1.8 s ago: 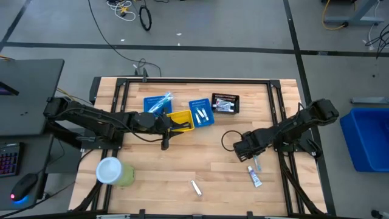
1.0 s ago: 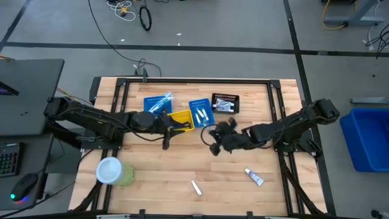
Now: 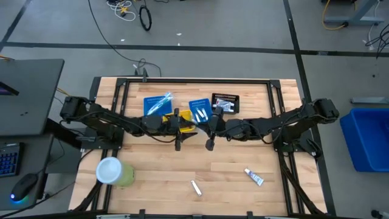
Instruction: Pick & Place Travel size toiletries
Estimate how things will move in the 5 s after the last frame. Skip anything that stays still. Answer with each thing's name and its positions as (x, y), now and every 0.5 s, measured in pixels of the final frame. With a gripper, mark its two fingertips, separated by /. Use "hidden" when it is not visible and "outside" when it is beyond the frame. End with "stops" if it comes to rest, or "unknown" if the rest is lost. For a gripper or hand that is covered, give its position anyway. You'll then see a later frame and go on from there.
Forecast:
plastic-wrapped toothbrush: (198, 127) (198, 127) (198, 126) (197, 126) (195, 123) (170, 103) (160, 104) stops
robot's left gripper: (197, 124)/(197, 133) (196, 120)/(197, 127) (197, 122)/(198, 130) (197, 124)/(197, 127) (197, 126)/(197, 127) (177, 106)/(177, 107) (158, 100)/(159, 100) (156, 102)/(158, 104) (155, 96)/(158, 100) (170, 112)/(171, 115) (189, 144)/(188, 149)

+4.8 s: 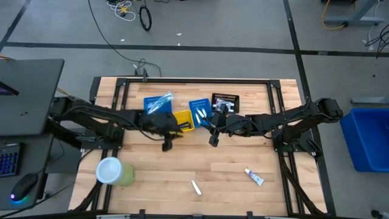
small white tube: (196, 188) (196, 188) (196, 188) (196, 188) hidden (199, 109) stops
robot's left gripper: (182, 130)/(182, 135) (195, 167)/(193, 172) (198, 184)/(192, 191) (197, 185)/(194, 188) (201, 150)/(200, 153) (200, 110)/(200, 113) (198, 109)/(198, 113) (198, 112)/(198, 116) (188, 114)/(187, 118) (183, 123)/(182, 127) (183, 122)/(183, 126)
robot's right gripper: (201, 125)/(203, 120) (202, 125)/(204, 121) (207, 129)/(209, 125) (207, 129)/(209, 126) (219, 126)/(221, 123) (225, 125)/(227, 122) (224, 121)/(226, 117) (223, 125)/(226, 120) (226, 130)/(228, 126) (235, 150)/(236, 146) (252, 175)/(254, 171)

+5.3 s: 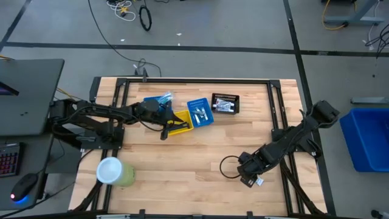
toothpaste tube: (254, 177) (254, 177) (254, 176) hidden hidden hidden hidden (222, 102) stops
robot's left gripper: (183, 122)/(183, 126) (183, 122)/(183, 126) (183, 122)/(183, 126) (184, 121)/(184, 125) (184, 121)/(184, 125) (183, 120)/(183, 124) (173, 108)/(173, 112) (148, 102)/(150, 106) (147, 108)/(148, 113) (151, 113)/(152, 117) (153, 117)/(153, 121)
robot's right gripper: (251, 177)/(254, 172) (249, 177)/(252, 169) (245, 171)/(247, 168) (222, 122)/(224, 118) (218, 102)/(220, 98) (218, 103)/(223, 96) (215, 116)/(217, 110) (234, 123)/(234, 123) (242, 124)/(242, 124) (243, 128)/(243, 128) (243, 129)/(243, 128)

